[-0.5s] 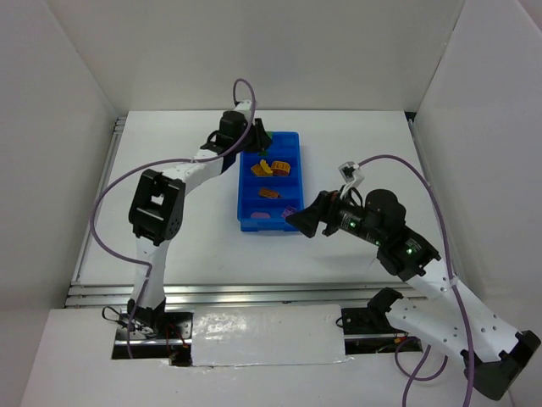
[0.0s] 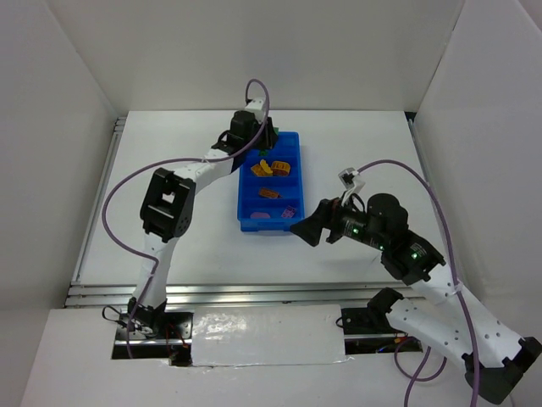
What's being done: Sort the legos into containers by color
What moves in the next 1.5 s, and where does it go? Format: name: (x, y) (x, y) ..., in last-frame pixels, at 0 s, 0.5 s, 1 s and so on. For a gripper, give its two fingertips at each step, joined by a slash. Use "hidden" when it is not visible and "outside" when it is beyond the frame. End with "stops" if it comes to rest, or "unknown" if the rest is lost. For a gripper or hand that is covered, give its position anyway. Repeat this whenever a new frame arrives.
small green lego: (274, 131) (285, 145) (291, 153) (291, 153)
robot's left gripper: (267, 136)/(276, 137) (256, 128)/(279, 131) (187, 102)/(219, 95) (89, 205)/(123, 186)
robot's right gripper: (290, 226)/(309, 219) (286, 226)/(305, 219) (315, 190)/(343, 188) (378, 186)/(410, 192)

